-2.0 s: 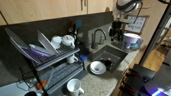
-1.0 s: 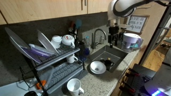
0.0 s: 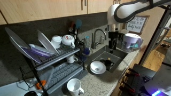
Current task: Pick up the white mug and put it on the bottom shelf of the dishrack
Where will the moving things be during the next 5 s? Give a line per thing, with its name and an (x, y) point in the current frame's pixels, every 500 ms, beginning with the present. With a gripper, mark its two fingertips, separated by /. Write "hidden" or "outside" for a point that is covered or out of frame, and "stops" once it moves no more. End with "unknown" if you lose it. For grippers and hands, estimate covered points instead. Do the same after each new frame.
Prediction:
gripper: (114, 50)/(111, 53) (112, 55)/(110, 60) (109, 64)/(109, 70) (104, 70)/(105, 77) (103, 74)/(104, 82) (102, 74)/(103, 83) (98, 80)/(99, 89) (91, 86)/(91, 95) (85, 87)/outside (83, 86)/(82, 95) (82, 89)/(81, 93)

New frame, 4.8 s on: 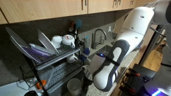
white mug: (75, 87) (74, 86) (75, 84) (74, 83) (75, 83) (75, 85) (74, 84) (72, 83) (70, 79) (67, 74) (64, 71)
gripper: (83, 89)/(81, 95) (81, 89)/(81, 90) (81, 87)/(81, 88) (80, 86)/(80, 87) (80, 86)/(80, 87) (82, 88)/(81, 89) (81, 87)/(80, 88) (79, 87)/(78, 88) (77, 84)/(76, 85) (72, 79)/(72, 80) (69, 75)/(69, 75)

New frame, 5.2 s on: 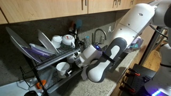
white mug: (63, 70) (62, 69) (61, 69) (60, 68) (58, 67) stops
gripper: (68, 74)/(67, 75) (65, 73)/(65, 74) (64, 73)/(63, 74) (63, 72)/(62, 72) (61, 71)/(60, 72) (60, 71)/(59, 72) (61, 71)/(57, 73) (63, 70)/(56, 74) (63, 70)/(55, 74) (65, 71)/(57, 76) (67, 74)/(59, 79)

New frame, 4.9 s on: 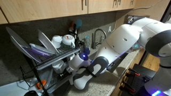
white mug: (58, 66) (58, 66) (58, 66) (58, 66) (58, 66) (58, 66) (58, 66) (58, 66) (58, 65) (57, 64) (57, 63)
gripper: (67, 74)/(59, 78) (68, 75)/(61, 80) (73, 80)/(66, 87) (77, 81)/(72, 86) (75, 78)/(75, 79) (72, 78)/(72, 79) (68, 77)/(68, 77) (64, 73)/(64, 73) (62, 70)/(62, 70) (60, 69)/(60, 69) (59, 68)/(58, 68)

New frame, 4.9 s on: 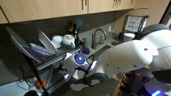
gripper: (59, 68)/(59, 68) (58, 67)/(58, 67) (57, 67)/(57, 67) (56, 68)/(56, 68) (56, 74)/(56, 74) (59, 80)/(59, 80) (67, 89)/(67, 89) outside (94, 89)/(93, 90) (101, 82)/(101, 82) (105, 78)/(105, 83)

